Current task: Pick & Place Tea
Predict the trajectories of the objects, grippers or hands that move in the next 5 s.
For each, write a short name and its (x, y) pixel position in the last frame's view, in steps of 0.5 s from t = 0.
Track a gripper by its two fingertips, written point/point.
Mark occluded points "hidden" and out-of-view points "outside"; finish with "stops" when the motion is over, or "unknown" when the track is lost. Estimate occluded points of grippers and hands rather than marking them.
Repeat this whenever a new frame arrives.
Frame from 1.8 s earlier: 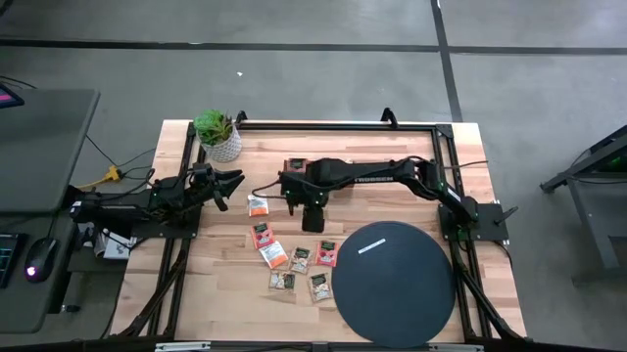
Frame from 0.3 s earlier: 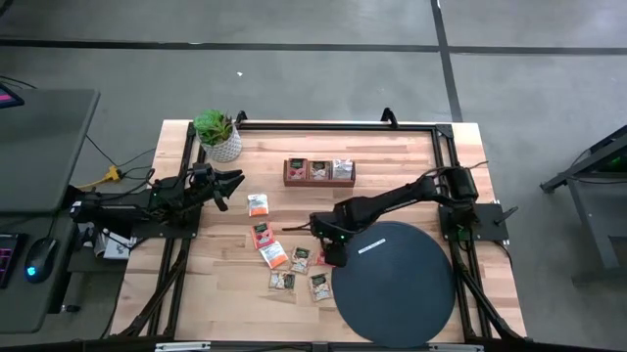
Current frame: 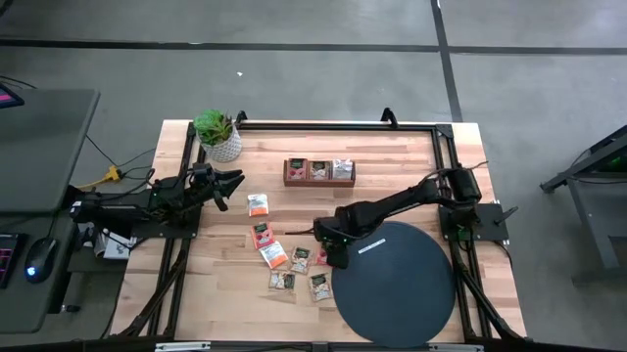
red tea packet: (326, 253) (326, 252) (327, 249) (327, 248) hidden hidden hidden hidden hidden hidden (297, 167)
robot's right gripper: (331, 251)/(334, 238) (336, 248)/(338, 239) (337, 242)/(337, 241) (328, 232)/(328, 232) (311, 196)/(311, 196) (300, 162)/(300, 162) (302, 159)/(302, 159) (303, 169)/(303, 169) (301, 174)/(302, 168) (294, 190)/(296, 179) (309, 244)/(307, 233)

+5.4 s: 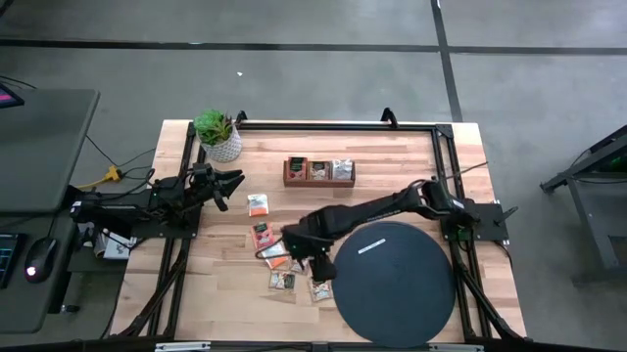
beige tea packet: (319, 286) (319, 286) (319, 286) (318, 286) hidden hidden hidden hidden hidden hidden (314, 223)
robot's right gripper: (312, 264)/(310, 253) (320, 283)/(317, 271) (323, 284)/(322, 273) (326, 274)/(325, 273) (323, 272)/(323, 272) (322, 265)/(322, 265) (320, 257)/(320, 256) (319, 232)/(319, 232) (318, 218)/(318, 218) (317, 224)/(317, 215) (318, 225)/(318, 212)

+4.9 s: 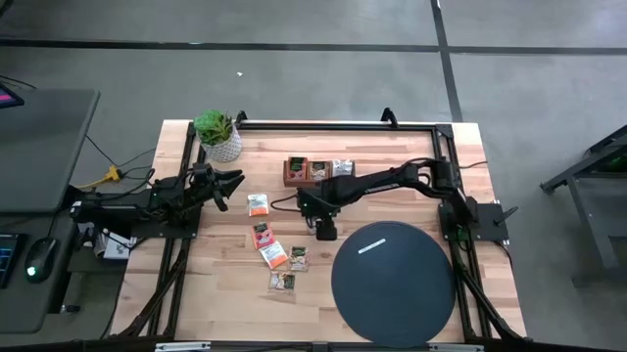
robot's right gripper: (319, 225)/(319, 212) (319, 229)/(319, 218) (320, 224)/(320, 221) (316, 198)/(316, 198) (318, 179)/(318, 179) (322, 166)/(322, 166) (321, 167)/(321, 167) (321, 167)/(321, 167) (320, 169)/(320, 169) (318, 173)/(319, 167) (315, 172)/(315, 164)

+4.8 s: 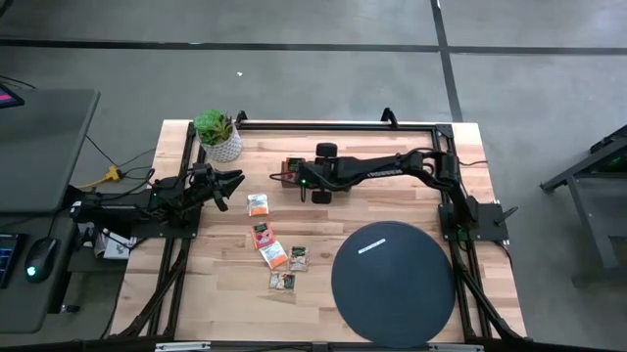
robot's right gripper: (317, 173)/(318, 165) (304, 186)/(304, 178) (298, 226)/(298, 218) (298, 254)/(299, 243) (300, 262)/(302, 248) (305, 257)/(307, 247) (307, 251)/(307, 248) (305, 242)/(305, 242) (303, 219)/(303, 219) (318, 186)/(318, 186) (324, 165)/(324, 165)

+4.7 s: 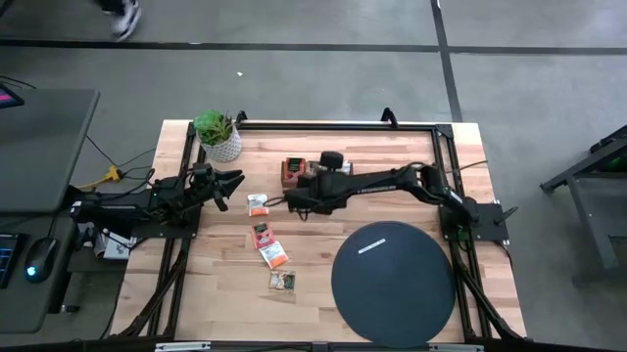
robot's left gripper: (242, 172)/(244, 176) (242, 172)/(244, 176) (242, 172)/(244, 176) (242, 172)/(244, 176) (242, 172)/(244, 176) (242, 172)/(244, 176) (242, 172)/(244, 176) (242, 172)/(244, 176) (242, 172)/(244, 176) (243, 175)/(245, 179) (251, 206)/(250, 211)
robot's right gripper: (326, 174)/(326, 174) (322, 163)/(322, 163) (322, 166)/(322, 166) (320, 172)/(320, 171) (320, 175)/(321, 167) (315, 185)/(316, 175) (305, 236)/(305, 226) (306, 258)/(307, 248) (300, 268)/(300, 257) stops

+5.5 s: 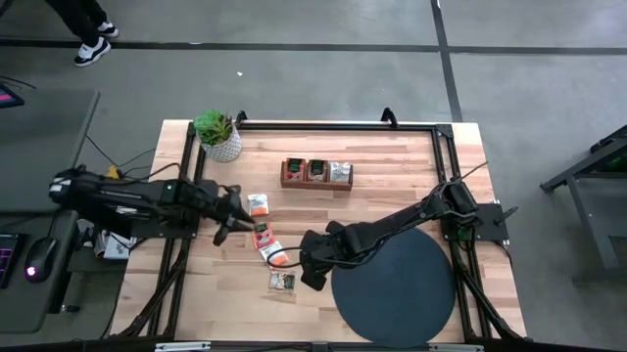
robot's left gripper: (254, 223)/(253, 230) (259, 257)/(258, 263) (269, 274)/(268, 282) (273, 274)/(273, 282) (274, 270)/(274, 277) (275, 269)/(276, 276) (276, 268)/(276, 276) (276, 268)/(276, 276) (276, 269)/(276, 276) (269, 258)/(269, 266) (261, 250)/(261, 258)
robot's right gripper: (310, 262)/(315, 253) (319, 260)/(324, 251) (321, 266)/(326, 257) (319, 275)/(323, 265) (313, 279)/(321, 273) (300, 281)/(309, 277) (292, 280)/(305, 276) (289, 280)/(298, 278) (298, 277)/(298, 277) (301, 276)/(301, 276) (319, 236)/(319, 236)

